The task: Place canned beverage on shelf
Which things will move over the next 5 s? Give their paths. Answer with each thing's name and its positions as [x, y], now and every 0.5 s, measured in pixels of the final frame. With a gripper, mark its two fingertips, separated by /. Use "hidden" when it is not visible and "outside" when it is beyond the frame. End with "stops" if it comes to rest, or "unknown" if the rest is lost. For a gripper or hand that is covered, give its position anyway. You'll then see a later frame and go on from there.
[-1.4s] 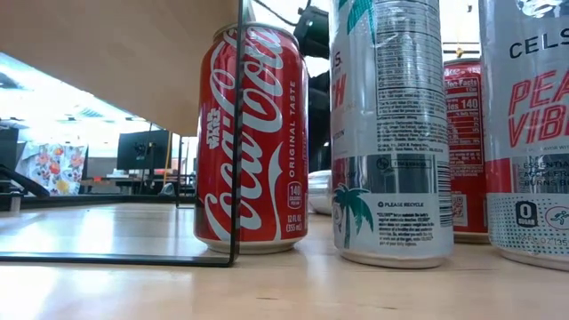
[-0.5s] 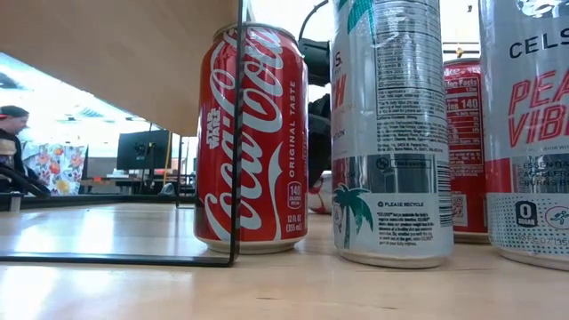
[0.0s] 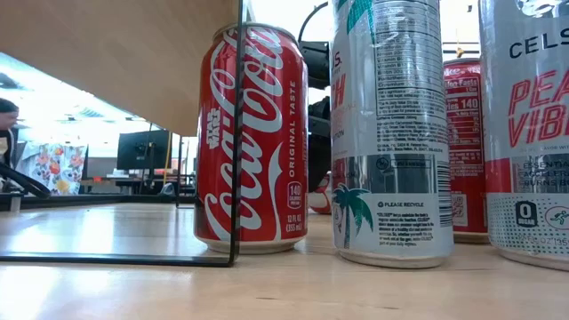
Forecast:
silver and red beverage can: [329, 193] [330, 169] [330, 145] [322, 93] [271, 16] [240, 9] [238, 6] hidden hidden hidden hidden
black robot gripper: [300, 196]/[349, 196] [303, 159]/[351, 162] [306, 123]/[353, 129] [300, 60]/[347, 64] [253, 0]/[293, 4] [233, 0]/[263, 5] [233, 0]/[258, 12] [265, 1]/[289, 4] [290, 5]/[304, 24] [282, 18]/[298, 38] [274, 30]/[292, 52]

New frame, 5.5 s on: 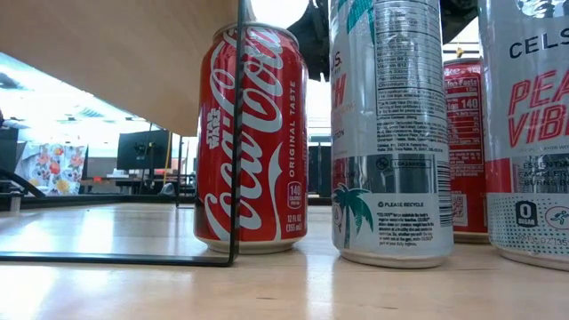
black robot gripper: [281, 34]/[298, 55] [263, 21]/[286, 46] [282, 33]/[298, 54] [292, 37]/[305, 58] [291, 37]/[306, 60] [290, 33]/[303, 58] [276, 27]/[297, 51] [267, 17]/[293, 44] [284, 30]/[301, 53] [288, 35]/[302, 55] [275, 28]/[294, 50]

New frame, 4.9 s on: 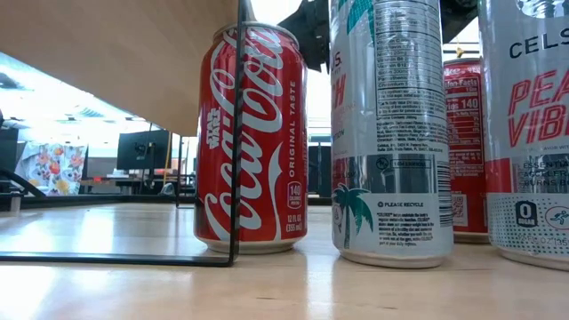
black robot gripper: [274, 27]/[293, 49] [281, 33]/[297, 56] [285, 36]/[299, 59] [287, 38]/[300, 59] [282, 33]/[295, 54] [276, 27]/[291, 47] [272, 21]/[288, 39] stops

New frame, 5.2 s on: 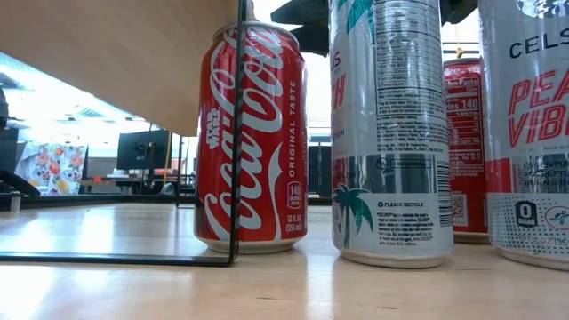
black robot gripper: [270, 17]/[285, 35] [270, 17]/[285, 35] [279, 27]/[295, 48] [282, 31]/[298, 53] [277, 28]/[295, 50] [278, 29]/[296, 50] [285, 34]/[300, 54] [285, 33]/[300, 55] [281, 30]/[298, 53] stops

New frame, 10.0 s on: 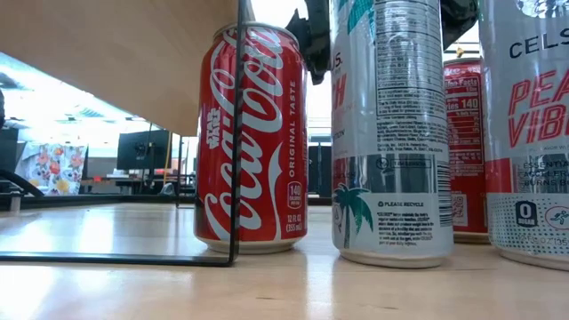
black robot gripper: [283, 30]/[300, 53] [284, 32]/[300, 53] [287, 32]/[302, 55] [286, 32]/[301, 54] [285, 32]/[301, 54] [302, 33]/[309, 50] outside outside [391, 9]/[418, 22] [391, 13]/[418, 26] [391, 17]/[418, 30]

